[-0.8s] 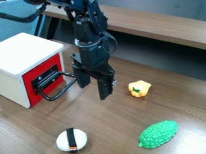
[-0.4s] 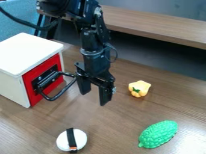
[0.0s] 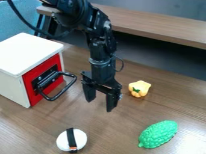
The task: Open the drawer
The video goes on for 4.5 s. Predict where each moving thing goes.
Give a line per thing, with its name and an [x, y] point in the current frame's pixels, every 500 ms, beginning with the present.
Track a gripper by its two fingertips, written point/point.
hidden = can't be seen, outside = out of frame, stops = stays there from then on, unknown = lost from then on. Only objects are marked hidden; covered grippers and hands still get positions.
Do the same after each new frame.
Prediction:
red-fronted wooden drawer with black handle: [31, 73] [31, 73] [31, 73] [31, 73] [31, 73] [42, 78] [53, 82] [58, 85] stops
black robot gripper: [91, 101]/[110, 111] [77, 93]/[97, 102] [66, 89]/[86, 97] [61, 91]/[81, 99] [56, 93]/[75, 101] [75, 99]/[92, 109] [94, 106]/[110, 117] [99, 113]/[116, 126] [95, 107]/[112, 120] [89, 95]/[108, 106]

